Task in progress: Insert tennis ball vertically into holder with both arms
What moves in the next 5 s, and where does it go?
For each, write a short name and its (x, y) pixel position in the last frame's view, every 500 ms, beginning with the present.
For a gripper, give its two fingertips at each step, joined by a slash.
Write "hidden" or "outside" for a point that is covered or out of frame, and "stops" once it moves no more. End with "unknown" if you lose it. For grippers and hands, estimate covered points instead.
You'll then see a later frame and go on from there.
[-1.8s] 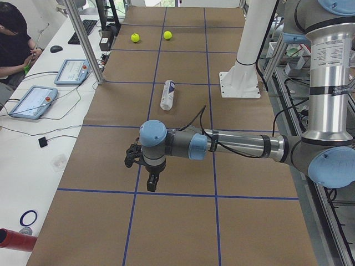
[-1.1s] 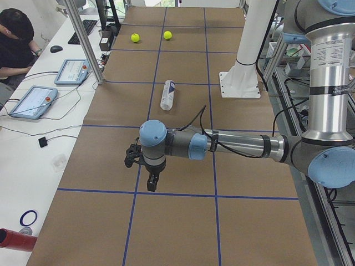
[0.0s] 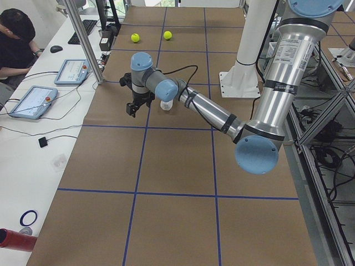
robot's left gripper: (134, 116)/(148, 107) (152, 86)/(166, 81) (157, 71)/(171, 70) (159, 73)/(172, 73) (160, 77)/(172, 78) (162, 80)/(174, 81) (163, 81)/(176, 82) (164, 83)/(176, 84) stops

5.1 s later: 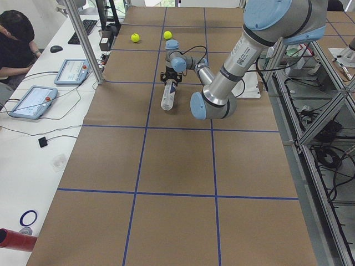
clear tennis ball can: (169, 95) (166, 83) (163, 71) (159, 63) (155, 57) (155, 60) (156, 65) (157, 69) (158, 71) stops
robot's left gripper: (165, 86)/(177, 86) (166, 82)/(176, 83) (160, 62)/(170, 63) (151, 46)/(161, 45) (148, 41)/(157, 37) (147, 50)/(156, 45) (150, 56)/(159, 51) (151, 59)/(160, 54) (152, 62)/(160, 56) stops

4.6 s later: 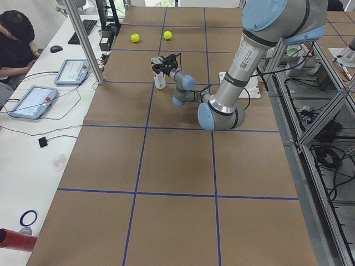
robot's left gripper: (152, 63)/(161, 57) (153, 63)/(162, 58) (153, 62)/(163, 55) (152, 49)/(163, 43) (155, 60)/(167, 53) (161, 85)/(172, 77) (162, 94)/(172, 86) stops
robot's right gripper: (177, 3)/outside (177, 3)/outside (177, 3)/outside (177, 3)/outside (176, 2)/outside (175, 6)/(176, 2) (174, 17)/(175, 14) (174, 26)/(174, 21) (172, 32)/(171, 27) (171, 35)/(170, 29) (169, 37)/(168, 32)

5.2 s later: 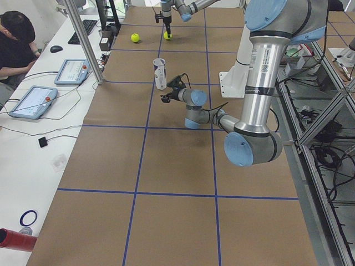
yellow tennis ball: (168, 35) (167, 35) (163, 34) (157, 31) (153, 31) (151, 31) (150, 32) (150, 34) stops
robot's left gripper: (162, 96)/(172, 88) (161, 96)/(172, 88) (161, 95)/(171, 87) (160, 92)/(170, 84) (161, 89)/(171, 82) (164, 85)/(174, 78) (162, 82)/(172, 76) (159, 83)/(169, 77) (159, 83)/(169, 77) stops
robot's right gripper: (169, 38)/(168, 33) (169, 39)/(168, 34) (166, 38)/(165, 34) (159, 35)/(158, 32) (154, 35)/(154, 32) (152, 35)/(152, 33) (151, 37)/(152, 35) stops

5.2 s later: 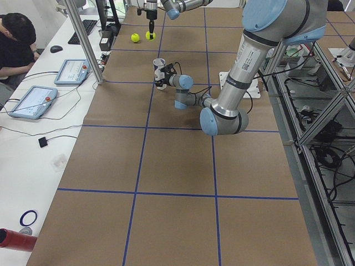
yellow tennis ball: (150, 35) (149, 35) (151, 35) (152, 36) (153, 37) (153, 39) (153, 43) (154, 47) (154, 51) (155, 53) (157, 59)
robot's right gripper: (151, 39)/(152, 37) (150, 39)/(151, 37) (150, 39)/(151, 38) (153, 39)/(154, 38) (153, 40)/(154, 40) (154, 41)/(154, 41) (154, 43)/(155, 43) (154, 50)/(154, 49) (154, 55)/(155, 54) stops

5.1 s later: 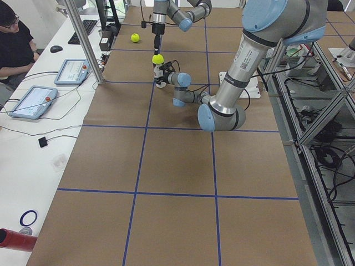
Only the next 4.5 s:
yellow tennis ball: (158, 60) (158, 60) (158, 60) (158, 61) (158, 69) (159, 74) stops
robot's right gripper: (156, 56)/(156, 54) (155, 55)/(156, 53) (154, 56)/(155, 55) (155, 57)/(155, 57) (156, 59)/(156, 59) (146, 48)/(146, 48) (133, 31)/(133, 31) (133, 33)/(133, 29) (133, 35)/(133, 29) (134, 37)/(134, 30)

